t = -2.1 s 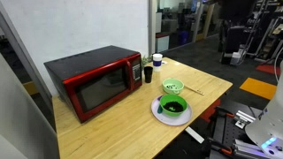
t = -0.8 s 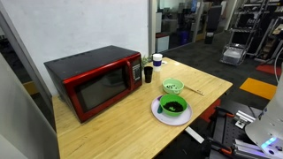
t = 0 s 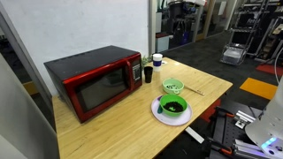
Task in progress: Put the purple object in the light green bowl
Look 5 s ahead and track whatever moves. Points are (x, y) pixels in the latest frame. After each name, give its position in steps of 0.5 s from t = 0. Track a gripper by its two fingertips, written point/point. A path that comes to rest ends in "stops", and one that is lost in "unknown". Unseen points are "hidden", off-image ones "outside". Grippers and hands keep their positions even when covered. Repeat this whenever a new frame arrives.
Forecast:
gripper: (180, 41)/(172, 43) (174, 53)/(166, 56) (172, 59)/(163, 63) (172, 59)/(163, 62) (169, 64)/(161, 68) (166, 77)/(159, 81) (165, 84)/(157, 89) (168, 88)/(160, 93) (169, 89)/(160, 95) (170, 92)/(161, 97) (170, 93)/(162, 99)

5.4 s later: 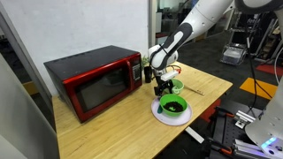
purple plush toy: (162, 98) (163, 98) (163, 98) (163, 98) (162, 93) (161, 86) (165, 77) (170, 73) (172, 75) (172, 78) (170, 79)
gripper: (171, 94)/(162, 100) (170, 95)/(163, 100) (169, 96)/(164, 99) (168, 96)/(163, 99) (167, 91)/(162, 95) (166, 84)/(161, 88) (169, 75)/(163, 78) (175, 73)/(169, 74) (177, 75)/(171, 76) (178, 78)/(171, 79) (175, 79)/(169, 80)

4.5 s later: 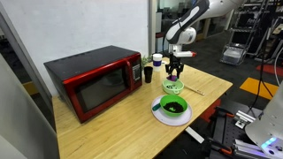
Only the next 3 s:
purple plush toy: (172, 78) (170, 79) (168, 83) (171, 87) stops
gripper: (178, 78)/(171, 79) (175, 79)/(169, 80) (173, 82)/(167, 83) (174, 81)/(165, 83) (175, 79)/(166, 82) (177, 80)/(169, 85) (177, 83)/(171, 91)

